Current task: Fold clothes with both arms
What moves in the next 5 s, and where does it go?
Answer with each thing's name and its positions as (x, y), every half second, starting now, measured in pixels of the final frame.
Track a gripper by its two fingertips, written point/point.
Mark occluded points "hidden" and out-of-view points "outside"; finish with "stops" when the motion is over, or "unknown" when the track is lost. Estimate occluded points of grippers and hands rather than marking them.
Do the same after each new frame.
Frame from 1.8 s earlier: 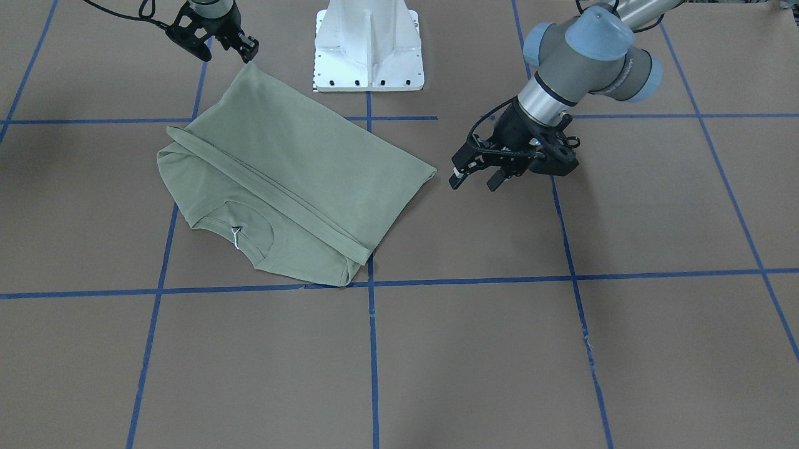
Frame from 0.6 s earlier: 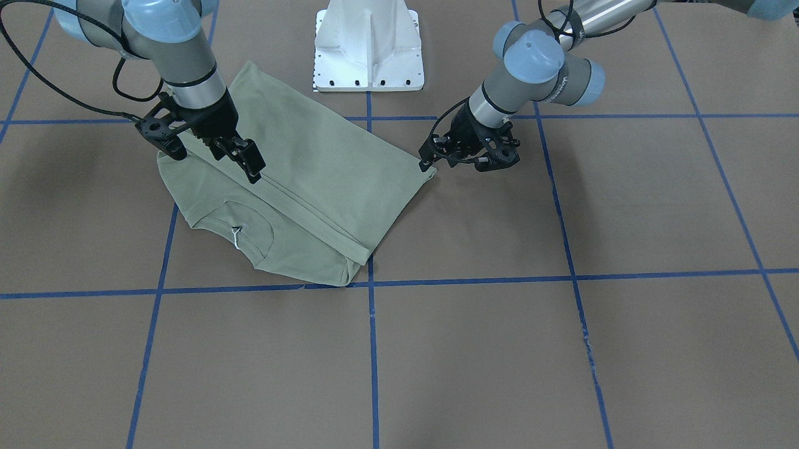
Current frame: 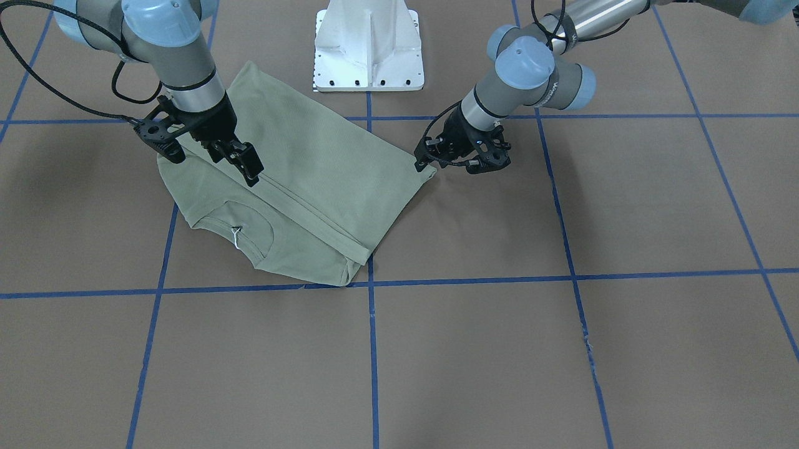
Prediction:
olive green T-shirt: (291, 182) (291, 182) (291, 182) (303, 189) (323, 208) (337, 233) (350, 258) (356, 268) stops
robot's left gripper: (440, 167)/(417, 170) (436, 170)/(417, 173) (433, 173)/(421, 175) (435, 179)/(434, 179) (467, 246)/(466, 246) (458, 347)/(456, 347) (454, 361)/(443, 363) (463, 344)/(432, 346) (492, 317)/(463, 317) (513, 303)/(484, 302) (522, 301)/(494, 300)
robot's right gripper: (254, 184)/(222, 162) (252, 187)/(220, 165) (250, 188)/(219, 166) (247, 190)/(215, 168) (245, 191)/(212, 169) (244, 194)/(211, 172) (242, 199)/(210, 177) (241, 202)/(208, 180) (272, 194)/(234, 178) (309, 169)/(266, 169) (323, 149)/(286, 161)

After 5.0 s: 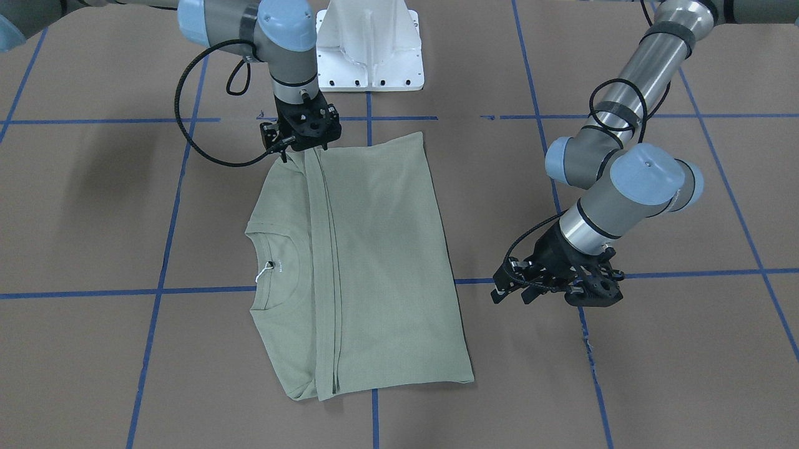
robot's right gripper: (323, 149)/(286, 161) (320, 146)/(290, 155) (319, 151)/(299, 157) (318, 153)/(304, 158) (314, 154)/(309, 156) (293, 164)/(293, 165) (273, 154)/(272, 154) (279, 148)/(265, 150) (298, 146)/(274, 143) (301, 164)/(280, 155) (287, 171)/(264, 160)

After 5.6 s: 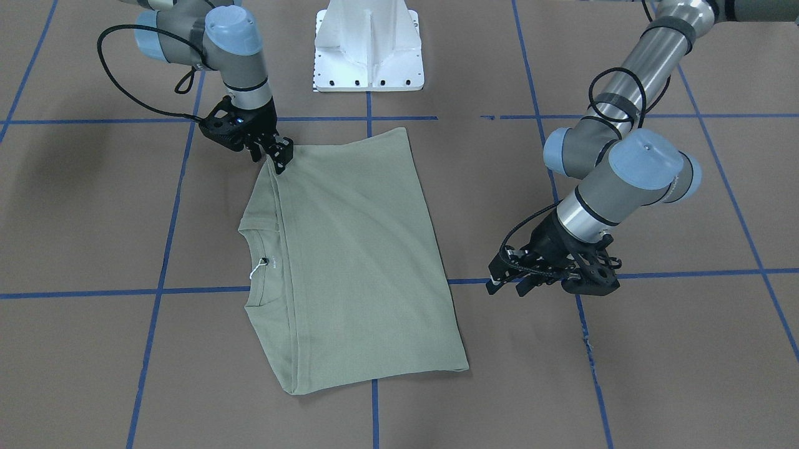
olive green T-shirt: (350, 262) (350, 262) (350, 262) (351, 261) (351, 259) (351, 256) (350, 256) (350, 256) (350, 256) (351, 250) (355, 236)
robot's left gripper: (517, 294)/(489, 291) (517, 293)/(489, 291) (517, 293)/(489, 291) (500, 260)/(474, 259) (467, 192)/(445, 190) (439, 164)/(417, 163) (425, 148)/(403, 149) (417, 137)/(396, 139) (419, 136)/(400, 138) (408, 134)/(407, 134) (425, 110)/(425, 110)
robot's right gripper: (281, 173)/(259, 161) (279, 171)/(264, 163) (276, 166)/(275, 165) (279, 159)/(278, 158) (288, 150)/(286, 149) (299, 136)/(297, 136) (294, 140)/(292, 139) (290, 142)/(288, 141) (290, 142)/(289, 141) (291, 141)/(290, 140) (298, 128)/(297, 127)

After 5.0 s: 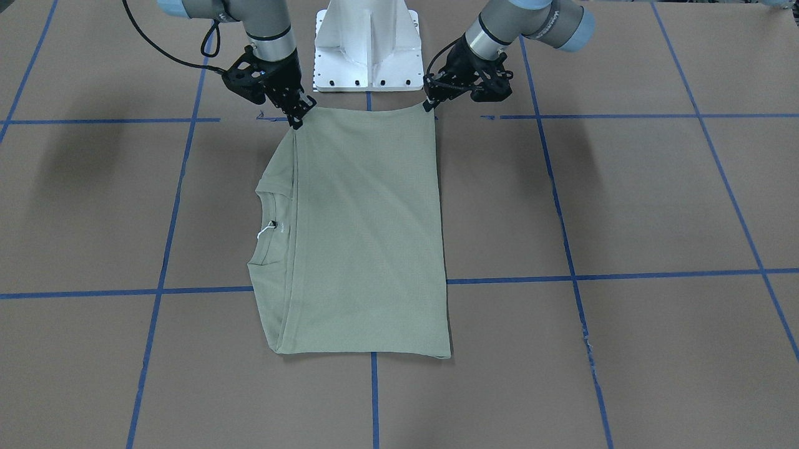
olive green T-shirt: (355, 236) (355, 229) (356, 239) (356, 260) (355, 274) (353, 278) (352, 281) (352, 284) stops
robot's left gripper: (425, 111)/(425, 111) (421, 103)/(420, 103) (435, 160)/(434, 160) (448, 235)/(447, 236) (446, 282)/(445, 282) (449, 309)/(448, 310) (464, 338)/(454, 340) (527, 358)/(483, 363) (590, 337)/(543, 329) (698, 321)/(646, 304) (781, 286)/(723, 267)
robot's right gripper: (298, 128)/(297, 127) (302, 113)/(300, 113) (284, 149)/(282, 148) (278, 233)/(276, 232) (276, 290)/(274, 289) (273, 310)/(271, 309) (260, 338)/(245, 332) (206, 373)/(156, 361) (113, 366)/(61, 357) (10, 319)/outside outside

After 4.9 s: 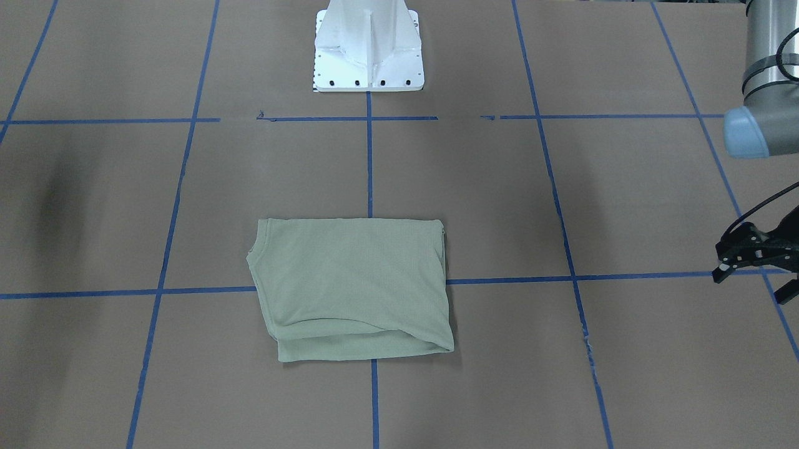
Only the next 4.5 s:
robot's left gripper: (771, 301)/(714, 282) (782, 249)/(727, 232) (776, 214)/(726, 199) outside/(759, 191) outside outside stops

